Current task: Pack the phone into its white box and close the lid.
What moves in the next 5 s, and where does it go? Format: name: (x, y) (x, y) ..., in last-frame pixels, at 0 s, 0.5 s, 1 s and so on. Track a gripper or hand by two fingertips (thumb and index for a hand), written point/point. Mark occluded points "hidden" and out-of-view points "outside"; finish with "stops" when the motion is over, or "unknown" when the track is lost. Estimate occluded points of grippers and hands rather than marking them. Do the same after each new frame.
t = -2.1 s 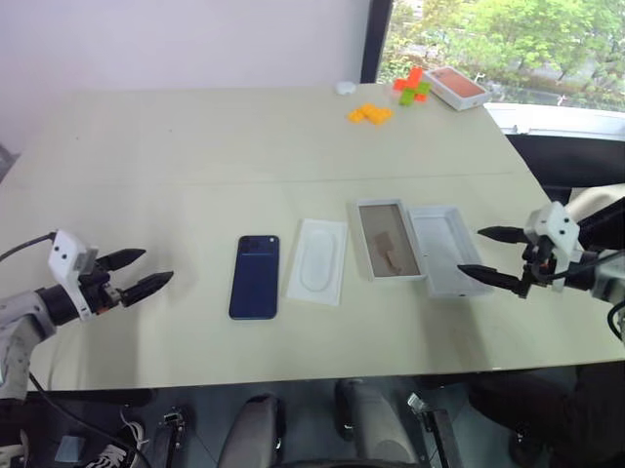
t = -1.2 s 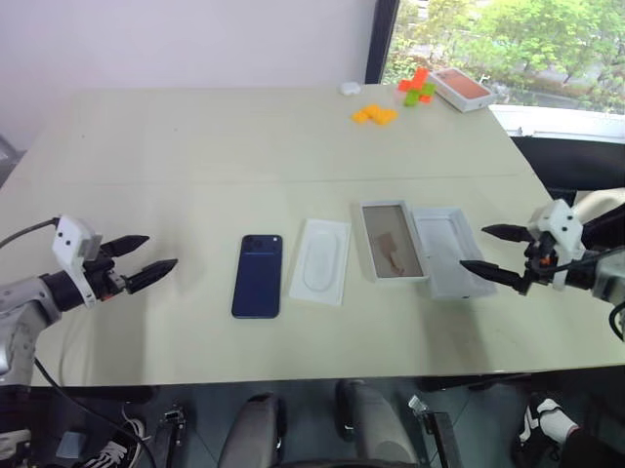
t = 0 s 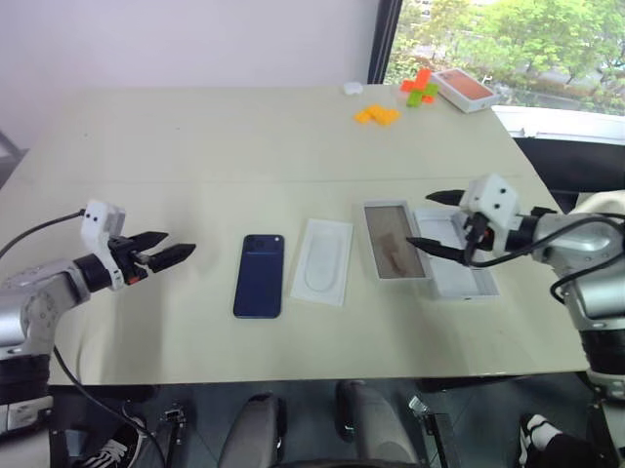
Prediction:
white insert tray: (321, 261) (321, 261) (321, 261) (321, 261) (321, 261) (321, 259) (322, 244) (344, 214) (353, 219) (328, 214) (301, 195)
left gripper: (169, 233)/(196, 245) (192, 229)/(219, 241) (250, 235)/(270, 239) (300, 252)/(313, 250) (305, 255)/(318, 251) (307, 254)/(313, 250) (304, 237)/(308, 233) (323, 210)/(326, 206) (338, 215)/(336, 209) (309, 209)/(312, 204) (282, 192)/(286, 187)
right gripper: (425, 197)/(405, 238) (391, 197)/(371, 236) (390, 199)/(370, 236) (394, 202)/(373, 239) (404, 199)/(383, 236) (410, 195)/(390, 233) (418, 198)/(397, 236) (448, 208)/(427, 246) (451, 206)/(429, 244) (448, 205)/(425, 243) (425, 214)/(411, 240)
human hand: outside outside outside (518, 148)/(520, 155) (504, 123)/(508, 132) (505, 127)/(511, 139) (530, 160)/(537, 176) outside outside outside outside

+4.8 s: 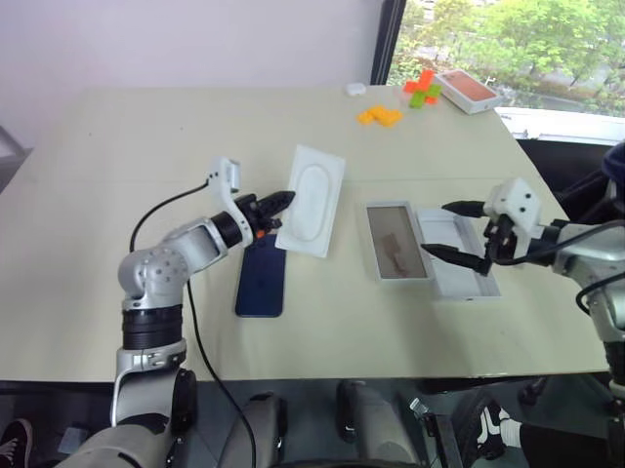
white insert tray: (311, 201) (288, 186) (283, 183) (283, 183) (288, 183) (289, 183) (294, 189) (312, 219) (323, 245) (337, 262) (330, 259)
white box base with brown interior: (395, 241) (395, 241) (390, 242) (368, 253) (361, 261) (357, 263) (345, 265) (337, 266) (336, 266) (337, 267) (329, 263)
left gripper: (291, 197)/(296, 192) (267, 185)/(271, 180) (263, 182)/(266, 177) (262, 182)/(266, 177) (266, 182)/(270, 177) (268, 182)/(271, 177) (273, 188)/(277, 183) (291, 214)/(296, 209) (303, 240)/(308, 235) (317, 256)/(324, 250) (318, 261)/(339, 245)
right gripper: (441, 207)/(420, 245) (400, 225)/(396, 234) (374, 252)/(373, 256) (342, 275)/(341, 279) (349, 285)/(348, 289) (339, 267)/(338, 270) (326, 257)/(325, 261) (359, 241)/(355, 261) (384, 222)/(373, 260) (386, 218)/(374, 258) (386, 215)/(373, 255)

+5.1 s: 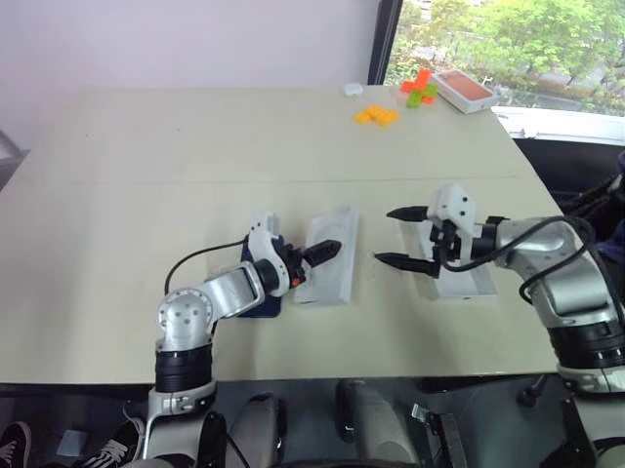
white insert tray: (328, 257) (336, 268) (334, 268) (334, 268) (336, 268) (337, 268) (329, 267) (329, 267) (329, 267) (329, 267) (335, 267)
white box base with brown interior: (327, 262) (339, 270) (337, 270) (337, 270) (338, 270) (339, 270) (329, 269) (329, 269) (329, 269) (329, 269) (335, 269)
left gripper: (317, 261)/(342, 244) (324, 255)/(350, 244) (257, 205)/(286, 221) (248, 231)/(269, 262) (250, 228)/(271, 260) (253, 225)/(273, 257) (255, 223)/(274, 255) (244, 227)/(266, 253) (199, 247)/(214, 246) (211, 265)/(221, 263) (228, 274)/(234, 271)
right gripper: (386, 214)/(373, 254) (377, 211)/(364, 251) (359, 217)/(350, 237) (334, 253)/(334, 255) (332, 249)/(332, 253) (331, 246)/(331, 250) (319, 243)/(319, 247) (326, 224)/(322, 236) (292, 214)/(285, 252) (281, 254)/(279, 277) (279, 257)/(278, 277)

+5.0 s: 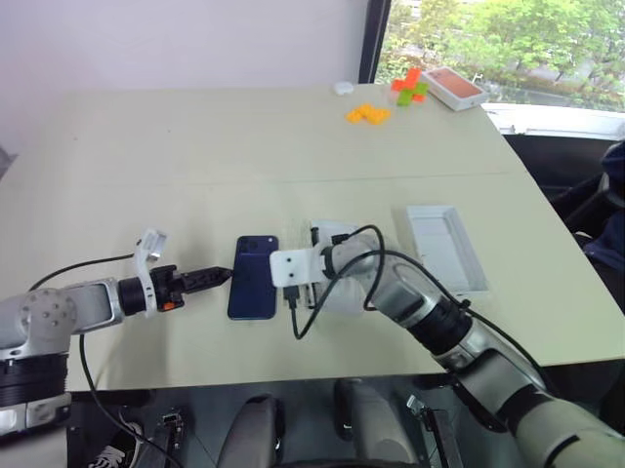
dark blue phone: (253, 277) (256, 275) (258, 274) (258, 273) (256, 270) (252, 270) (250, 272) (248, 274) (265, 256) (313, 255) (337, 263)
left gripper: (228, 274)/(234, 271) (235, 271)/(244, 267) (242, 269)/(253, 262) (246, 267)/(259, 259) (248, 259)/(259, 253) (252, 266)/(265, 261) (245, 272)/(254, 266) (237, 277)/(243, 272) (253, 261)/(259, 255) (300, 260)/(307, 254) (325, 259)/(338, 252)
right gripper: (279, 257)/(278, 277) (280, 256)/(279, 275) (281, 254)/(281, 274) (280, 254)/(280, 273) (279, 253)/(279, 272) (276, 251)/(276, 270) (275, 246)/(275, 257) (275, 240)/(274, 245) (342, 233)/(335, 266) (387, 238)/(378, 280) (394, 237)/(383, 279)

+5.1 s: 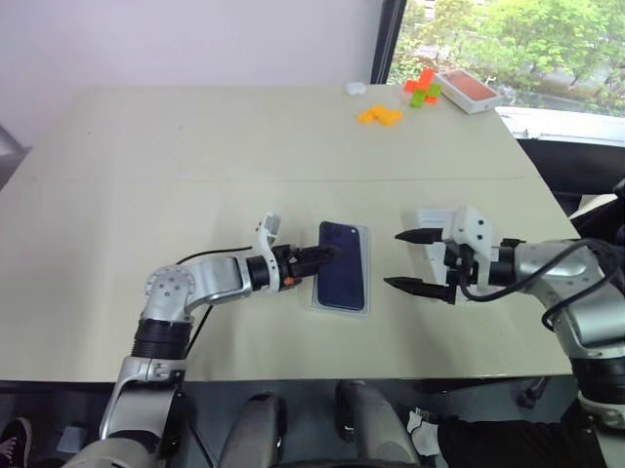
white box lid with blue phone picture: (454, 254) (454, 254) (454, 254) (454, 254) (454, 254) (456, 254) (458, 253) (433, 240) (371, 213) (319, 206) (307, 225)
left gripper: (329, 258)/(343, 252) (318, 251)/(335, 240) (310, 241)/(323, 234) (299, 230)/(309, 232) (272, 215)/(288, 247) (272, 215)/(289, 254) (274, 219)/(291, 259) (269, 212)/(288, 248) (253, 204)/(275, 232) (247, 201)/(268, 223) (251, 213)/(263, 225)
right gripper: (394, 236)/(383, 279) (387, 233)/(379, 264) (378, 232)/(374, 247) (382, 229)/(375, 234) (434, 222)/(398, 241) (445, 240)/(408, 254) (434, 246)/(409, 255) (404, 235)/(399, 236) (357, 202)/(353, 199) (315, 190)/(311, 186) (303, 209)/(299, 205)

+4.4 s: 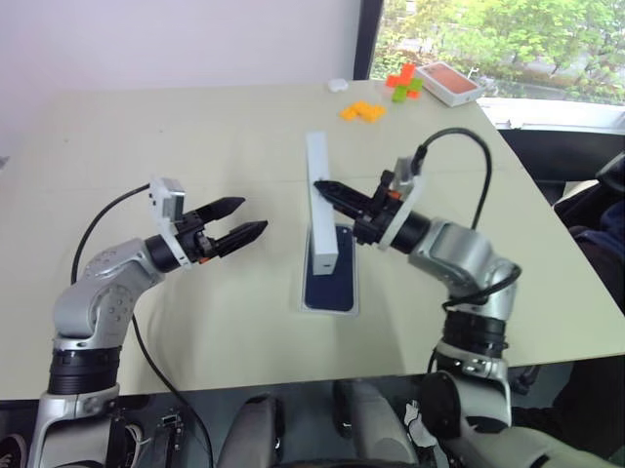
dark blue phone: (330, 268) (331, 268) (332, 268) (334, 268) (336, 268) (338, 269) (342, 269) stops
white insert tray: (330, 269) (331, 269) (332, 269) (334, 269) (336, 269) (338, 270) (342, 270) (344, 271) (344, 271) hidden hidden
white box base with brown interior: (330, 269) (331, 269) (332, 269) (334, 269) (336, 270) (338, 271) (342, 271) stops
white box lid with blue phone picture: (321, 203) (309, 221) (297, 239) (295, 241) (302, 245) (316, 255) (323, 257) (331, 257) (341, 258) (347, 262) (348, 265)
left gripper: (246, 199)/(269, 222) (250, 211)/(264, 225) (254, 223)/(259, 228) (267, 232)/(270, 235) (287, 243)/(289, 246) (298, 247)/(300, 250) (284, 238)/(286, 241) (288, 244)/(290, 247) (309, 261)/(310, 265) (313, 272)/(314, 275) (312, 277)/(313, 281)
right gripper: (317, 186)/(313, 182) (305, 205)/(302, 201) (293, 223)/(290, 220) (297, 230)/(293, 222) (331, 234)/(323, 226) (393, 231)/(372, 239) (379, 230)/(368, 240) (368, 247)/(367, 250) (372, 256)/(371, 259) (376, 266)/(375, 269) (377, 274)/(376, 277)

